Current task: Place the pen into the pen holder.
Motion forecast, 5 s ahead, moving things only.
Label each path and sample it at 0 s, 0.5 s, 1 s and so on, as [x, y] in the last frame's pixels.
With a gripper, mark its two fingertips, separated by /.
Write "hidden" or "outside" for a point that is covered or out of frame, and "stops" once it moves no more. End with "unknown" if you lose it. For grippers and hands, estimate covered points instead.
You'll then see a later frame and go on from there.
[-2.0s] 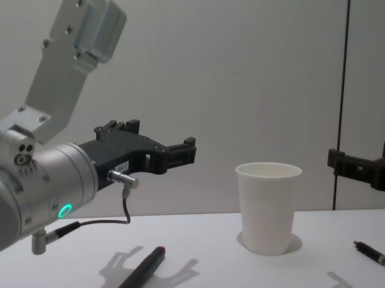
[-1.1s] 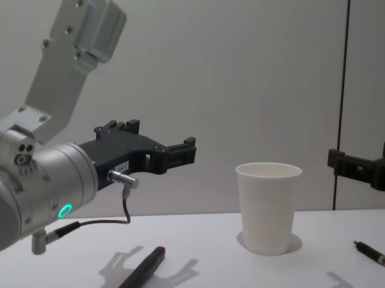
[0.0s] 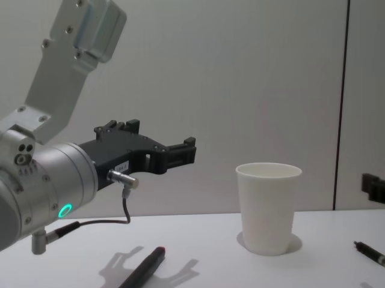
thin black pen: [377, 256] [377, 256] [377, 256] [377, 256] [377, 256] [377, 256] [377, 256] [378, 253] [381, 249] [383, 245] [381, 207]
right gripper: [366, 182]/[384, 173] outside [378, 220]/[384, 212] [369, 234]/[384, 227] [369, 250]/[384, 242] [369, 256]/[384, 248] [368, 262]/[384, 254] [373, 260]/[384, 254] [379, 257]/[384, 252] [384, 254]/[384, 251] [376, 209]/[384, 205]

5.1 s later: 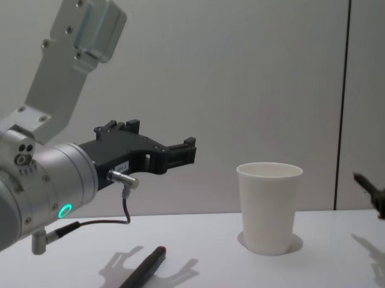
thin black pen: [381, 200] [367, 148] [333, 105] [298, 94] [277, 105] [259, 111] [249, 120] [243, 128] [249, 162] [258, 188] [255, 193]
white paper cup: [268, 208] [268, 208] [268, 208] [268, 208] [268, 208] [268, 208] [268, 208] [268, 208] [259, 203] [260, 207] [261, 209]
right gripper: [374, 200]/[384, 196] [359, 142]/[371, 137] [324, 99]/[336, 95] [289, 89]/[302, 85] [269, 99]/[281, 94] [251, 104]/[262, 100] [242, 113]/[252, 109] [236, 121]/[247, 118] [226, 129]/[250, 117] [217, 133]/[259, 114] [237, 124]/[284, 106]

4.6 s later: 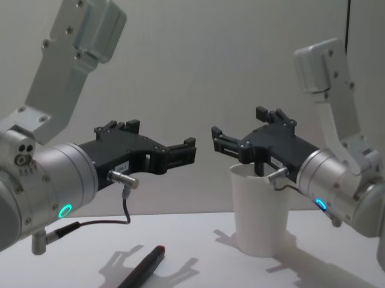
left gripper: [134, 127]/[191, 145] [134, 127]/[191, 145] [134, 127]/[191, 145] [134, 127]/[191, 145] [134, 127]/[191, 145] [134, 127]/[191, 145] [134, 129]/[190, 148] [122, 153]/[181, 172] [109, 177]/[173, 196] [104, 208]/[169, 227] [99, 241]/[166, 260]
right gripper: [216, 133]/[260, 113] [243, 122]/[290, 104] [269, 127]/[319, 112] [296, 137]/[348, 124] [317, 146]/[371, 136] [332, 157]/[384, 148] stops

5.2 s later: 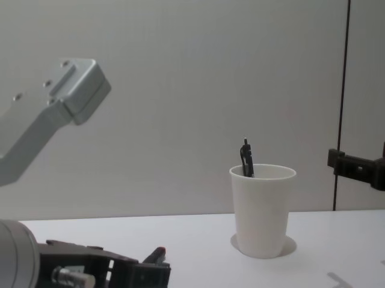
black marker with red ends: [139, 275] [139, 275] [139, 275] [139, 275] [139, 275] [139, 276] [137, 276] [136, 277] [131, 242] [125, 198] [126, 151]
left gripper: [97, 254]/[165, 274] [100, 265]/[166, 279] [103, 275]/[168, 284] [104, 284]/[168, 287] [102, 285]/[163, 287] [109, 285]/[157, 287] [115, 286]/[146, 287] [120, 287]/[136, 287] [119, 250]/[131, 251] [115, 203]/[127, 206] [117, 155]/[129, 158]

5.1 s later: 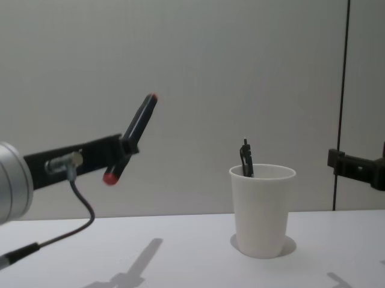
black marker with red ends: [131, 139] [174, 111] [214, 104] [235, 104] [256, 104] [271, 96] [285, 90] [290, 91] stops
left gripper: [122, 144]/[134, 146] [163, 118]/[176, 119] [201, 113]/[214, 113] [221, 117]/[234, 117] [240, 118]/[253, 119] [255, 111]/[267, 112] [267, 105]/[280, 106] [272, 106]/[285, 108] stops
right gripper: [332, 157]/[384, 148] [332, 157]/[384, 148] [332, 157]/[384, 148] [332, 157]/[384, 148] [332, 157]/[384, 148] [332, 157]/[384, 148] [332, 157]/[384, 148] [332, 152]/[384, 144] [335, 125]/[383, 126] [362, 84]/[384, 108] [377, 46]/[384, 93]

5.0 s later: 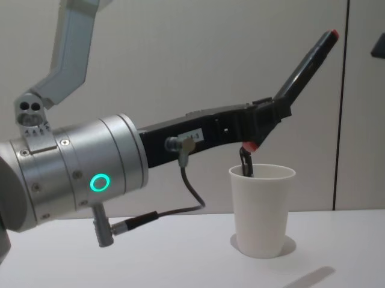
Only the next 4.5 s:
left gripper: [274, 107]/[287, 108] [274, 107]/[287, 108] [274, 107]/[287, 108] [274, 107]/[287, 108] [274, 107]/[287, 108] [274, 107]/[287, 108] [272, 107]/[289, 108] [265, 107]/[296, 107] [257, 108]/[305, 106] [250, 109]/[313, 105]
right gripper: [377, 46]/[384, 93] [349, 44]/[371, 100] [315, 44]/[338, 100] [291, 44]/[317, 99] [279, 48]/[304, 96] [282, 58]/[298, 88] [285, 64]/[295, 82] [285, 64]/[296, 81] [287, 63]/[298, 80] [289, 62]/[300, 80]

